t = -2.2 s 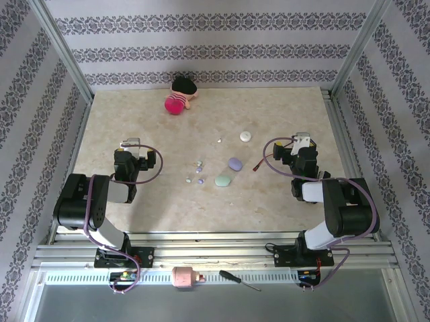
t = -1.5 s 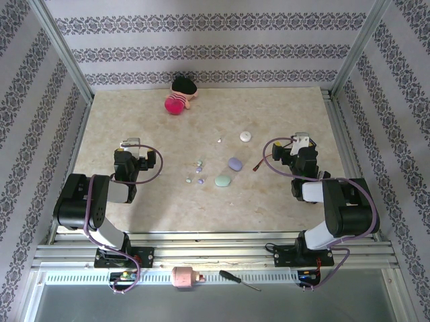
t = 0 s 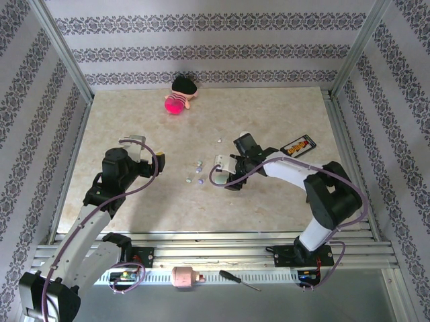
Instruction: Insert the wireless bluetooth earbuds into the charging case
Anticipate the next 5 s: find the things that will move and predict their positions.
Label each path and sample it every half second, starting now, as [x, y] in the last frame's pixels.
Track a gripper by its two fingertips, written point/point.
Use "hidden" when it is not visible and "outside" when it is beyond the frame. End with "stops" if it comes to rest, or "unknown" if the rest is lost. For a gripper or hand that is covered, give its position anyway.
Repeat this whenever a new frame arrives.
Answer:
mint green charging case: [222, 180] [222, 180] [222, 180] [219, 173] [215, 166] [211, 160] [209, 159] stops
robot's left gripper: [136, 149]/[160, 154] [136, 150]/[160, 155] [136, 151]/[161, 156] [145, 151]/[168, 159] [180, 154]/[192, 175] [199, 153]/[206, 174] [204, 154]/[207, 169] [206, 154]/[208, 168] [206, 156]/[208, 168] stops
robot's right gripper: [226, 184]/[229, 167] [225, 185]/[226, 170] [225, 183]/[225, 175] [224, 177]/[225, 170] [221, 167]/[222, 160] [216, 165]/[216, 158] [214, 165]/[214, 159] stops

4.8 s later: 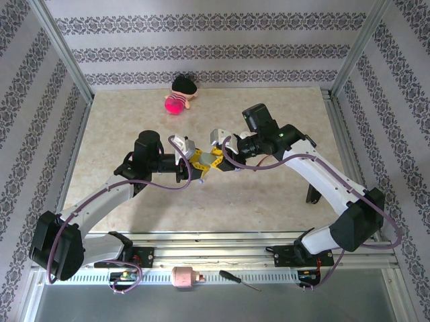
mint green charging case: [208, 159] [208, 160] [208, 159] [208, 161] [207, 159] [206, 157] [206, 156] [206, 156] [206, 155] [206, 154] [193, 142]
robot's left gripper: [207, 159]/[209, 168] [207, 157]/[209, 169] [207, 160]/[209, 167] [207, 161]/[208, 169] [207, 159]/[208, 166] [207, 157]/[208, 164] [207, 156]/[208, 163] [206, 156]/[208, 163] [206, 158]/[208, 165] [206, 157]/[208, 164] [192, 145]/[195, 151]
robot's right gripper: [212, 165]/[212, 158] [212, 165]/[212, 159] [212, 166]/[212, 158] [211, 167]/[212, 152] [212, 157]/[215, 141] [211, 160]/[213, 142] [210, 160]/[212, 143] [211, 157]/[213, 141] [211, 147]/[216, 130] [214, 141]/[221, 124] [229, 126]/[246, 114]

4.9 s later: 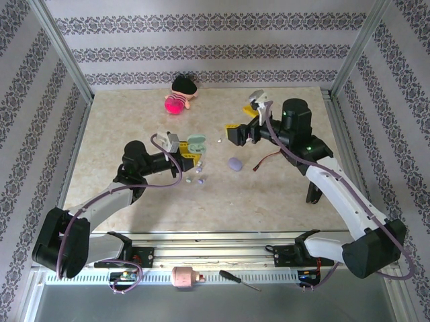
mint green charging case: [196, 144] [179, 135] [179, 137] stops
mint green earbud: [200, 163] [200, 163] [200, 163] [200, 163] [200, 163] [198, 164] [197, 165] [197, 166] [198, 167] [208, 167] [216, 168]
robot's left gripper: [196, 148]/[199, 155] [180, 138]/[184, 144] [178, 141]/[182, 147] stops
robot's right gripper: [225, 126]/[242, 111] [224, 133]/[238, 131] [202, 152]/[212, 154] [194, 155]/[202, 157] [193, 160]/[201, 160] [194, 161]/[200, 161] [194, 162]/[199, 163] [194, 163]/[198, 164] [195, 164]/[198, 164] [208, 160]/[211, 160] [215, 166]/[218, 166]

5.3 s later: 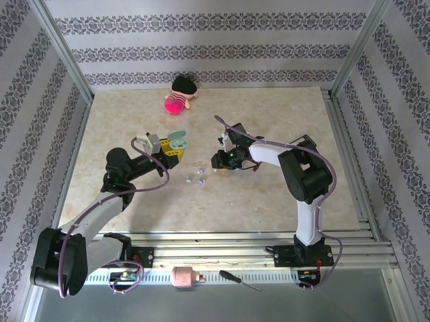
mint green earbud: [216, 169] [214, 170] [216, 171] [219, 172] [221, 172] hidden hidden hidden hidden [190, 144] [188, 145]
robot's right gripper: [213, 166]/[218, 167] [212, 167]/[217, 168] [210, 167]/[215, 168] [213, 167]/[216, 168] [225, 170]/[227, 171] [233, 169]/[235, 170] [238, 170]/[240, 170] [228, 152]/[230, 152] [206, 142]/[207, 141] [191, 143]/[192, 142] [189, 142]/[189, 141]

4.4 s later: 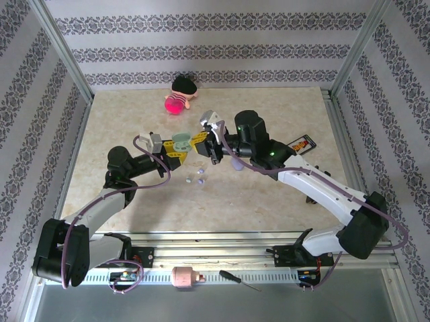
mint green charging case: [181, 142] [181, 142] [181, 142] [181, 142] [181, 142] [177, 138] [165, 129] [155, 122] stops
mint green earbud: [190, 144] [188, 145] [186, 145] [185, 146] [184, 146] [181, 142] [169, 133] [160, 125] stops
robot's left gripper: [183, 146]/[185, 152] [183, 146]/[186, 152] [183, 145]/[185, 152] [183, 145]/[185, 152] [182, 145]/[185, 151] [180, 142]/[184, 148] [163, 129]/[168, 135] [155, 125]/[160, 130] stops
robot's right gripper: [192, 143]/[192, 142] [189, 143]/[189, 142] [189, 142]/[189, 141] [188, 143]/[188, 142] [186, 147]/[190, 141] [195, 149]/[201, 139] [195, 170]/[202, 163] [185, 184]/[189, 177] [186, 185]/[190, 180] [188, 180]/[192, 176] [184, 183]/[187, 177]

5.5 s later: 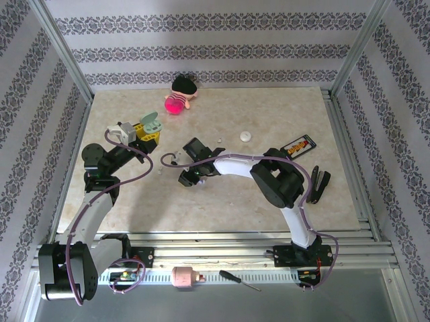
robot's right gripper: [182, 181]/[185, 176] [183, 179]/[184, 178] [204, 173]/[205, 171] [220, 180]/[223, 178] [219, 178]/[225, 175] [216, 184]/[224, 185] [214, 174]/[221, 175] [216, 177]/[224, 178] [218, 176]/[226, 178] [216, 175]/[224, 177] [220, 179]/[228, 175]

